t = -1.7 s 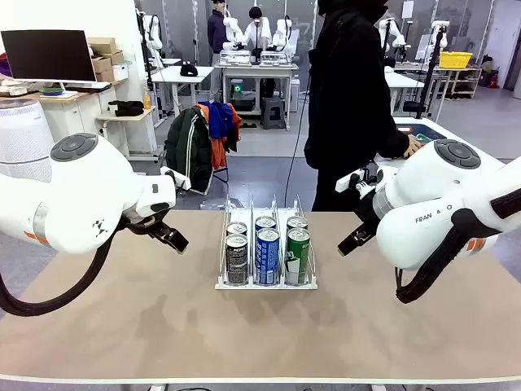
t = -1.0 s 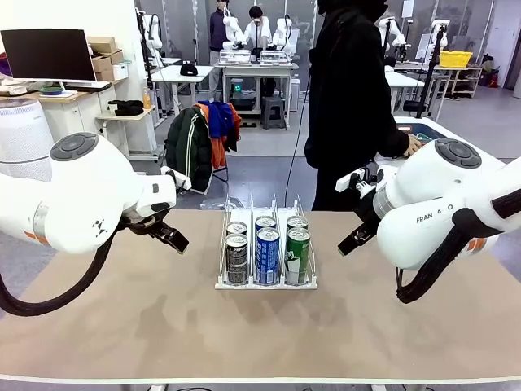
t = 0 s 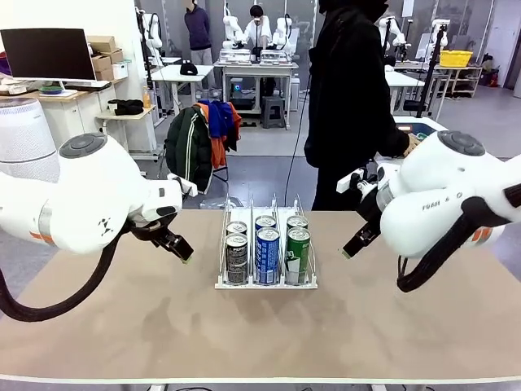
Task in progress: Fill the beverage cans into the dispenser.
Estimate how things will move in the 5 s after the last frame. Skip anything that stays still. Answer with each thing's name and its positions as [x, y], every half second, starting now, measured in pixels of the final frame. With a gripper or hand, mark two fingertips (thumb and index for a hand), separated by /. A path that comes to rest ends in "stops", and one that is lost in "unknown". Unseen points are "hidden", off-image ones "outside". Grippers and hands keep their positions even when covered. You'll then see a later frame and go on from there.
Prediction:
robot's left gripper: [187, 261]/[161, 245] [176, 248]/[157, 230] [167, 237]/[150, 218] [169, 240]/[151, 221] [165, 235]/[155, 215] [146, 201]/[146, 180] [127, 160]/[120, 141] [125, 152]/[116, 135] [125, 149]/[115, 133] [129, 125]/[114, 113] [122, 98]/[101, 90]
robot's right gripper: [368, 238]/[345, 256] [376, 219]/[359, 236] [387, 204]/[370, 220] [385, 208]/[368, 224] [384, 198]/[370, 213] [394, 162]/[388, 173] [415, 114]/[410, 122] [425, 104]/[418, 110] [424, 103]/[419, 109] [426, 74]/[416, 81] [437, 48]/[424, 54]

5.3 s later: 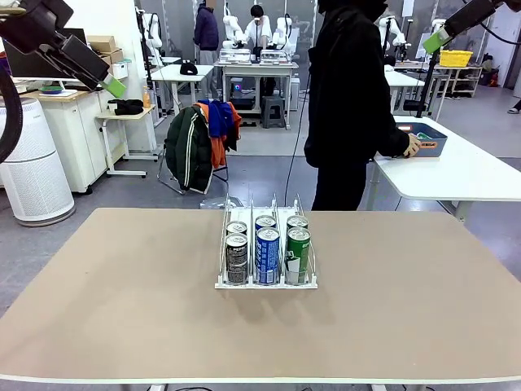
robot's left gripper: [122, 95]/[99, 87] [122, 95]/[99, 87] [122, 85]/[100, 77] [123, 67]/[100, 61] [127, 59]/[104, 56] [127, 52]/[105, 51] stops
robot's right gripper: [438, 44]/[425, 50] [438, 44]/[424, 50] [440, 42]/[427, 47] [446, 30]/[432, 34] [447, 23]/[433, 26] [447, 19]/[433, 20] stops

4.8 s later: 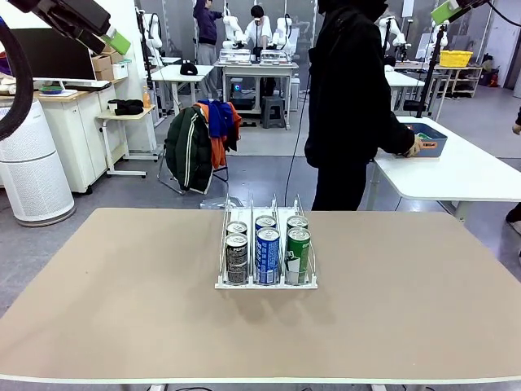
blue and white beverage can: hidden hidden hidden hidden [379, 112] hidden hidden [245, 136] [250, 134] [255, 133] hidden
blue plastic basket: [418, 140] [424, 122] [427, 105] [415, 100] [390, 112] [321, 124] [266, 134] [246, 141] [252, 140] [258, 139] [261, 135]
hand on the left: [418, 136]/[422, 146] [425, 115]/[427, 128] [428, 96]/[428, 111] [409, 91]/[409, 107] [365, 109]/[360, 123] [280, 115]/[275, 131] [222, 122]/[215, 133] [208, 125]/[200, 130] [225, 118]/[218, 124] [241, 112]/[236, 118] [257, 120]/[250, 126]
hand on the right: outside outside [401, 88]/[406, 86] [401, 83]/[407, 82] [392, 99]/[400, 94] [345, 111]/[356, 108] [304, 121]/[316, 121] [289, 125]/[300, 130] [292, 121]/[305, 131] [295, 117]/[311, 133] [298, 111]/[314, 130]

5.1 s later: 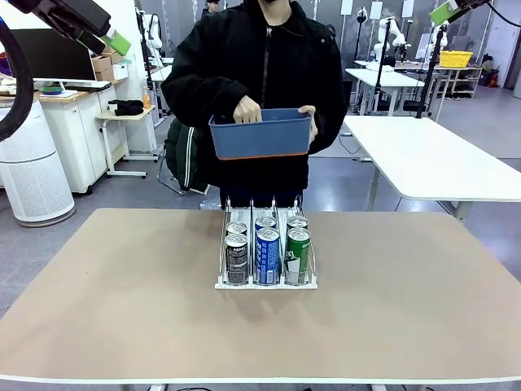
blue and white beverage can: hidden hidden [183, 81] [157, 96] [156, 102] [160, 103] [163, 105] [163, 104] [160, 104] stops
hand on the left: [260, 122]/[253, 128] [221, 93]/[225, 106] [189, 84]/[180, 98] [178, 97]/[149, 110] [177, 103]/[148, 118] [181, 105]/[152, 120] [184, 107]/[155, 121] [185, 106]/[155, 121] [182, 105]/[153, 121] stops
robot's left gripper: [127, 52]/[105, 51] [127, 52]/[105, 51] [127, 52]/[105, 51] [127, 52]/[105, 51] [127, 52]/[105, 51] [127, 52]/[105, 51] [127, 50]/[104, 47] [133, 62]/[108, 50] [145, 77]/[119, 65] [158, 91]/[135, 78] [159, 98]/[137, 85]

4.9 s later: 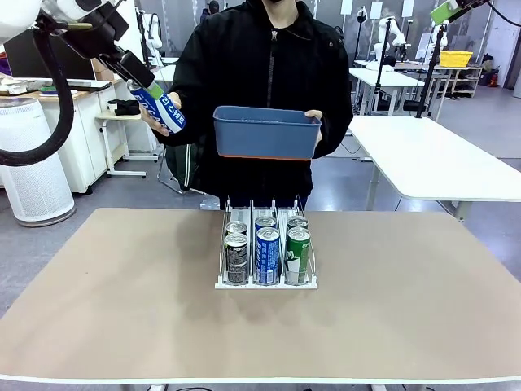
hand on the left: [180, 104]/[151, 121] [179, 104]/[150, 120] [179, 103]/[150, 120] [178, 103]/[149, 121] [177, 106]/[148, 123] [176, 108]/[147, 125] [176, 108]/[147, 125] [176, 108]/[147, 125] [177, 109]/[148, 126] [187, 98]/[128, 121] [182, 99]/[128, 124]
robot's left gripper: [159, 97]/[137, 84] [162, 100]/[141, 89] [163, 101]/[142, 91] [162, 101]/[148, 95] [157, 101]/[151, 99] [160, 104]/[146, 98] stops

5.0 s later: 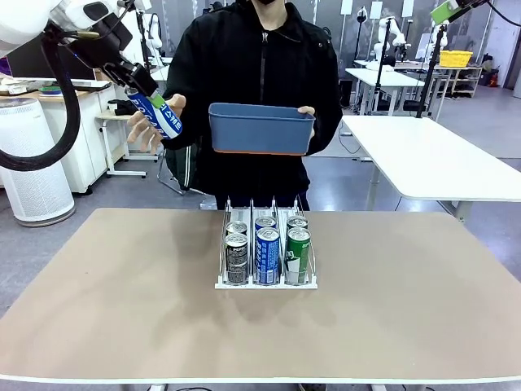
blue and white beverage can: [154, 110] [154, 110] [177, 125] [196, 143] [215, 160] [230, 173] [251, 200] [262, 232] [261, 247] [260, 255] [260, 257]
blue plastic basket: [261, 129] [270, 123] stops
hand on the left: [182, 99]/[128, 124] [204, 96]/[198, 137] [218, 101]/[219, 130] [218, 102]/[218, 128] [217, 103]/[218, 126] outside outside outside outside outside outside
hand on the right: [298, 110]/[313, 129] [309, 103]/[324, 123] stops
robot's left gripper: [161, 105]/[147, 99] [161, 106]/[147, 99] [184, 120]/[169, 113] [220, 145]/[204, 136] [233, 164]/[219, 154] [235, 166]/[221, 155] [261, 197]/[249, 180] [273, 240]/[264, 220] [270, 247]/[263, 227] [267, 256]/[260, 236] [268, 261]/[261, 242]

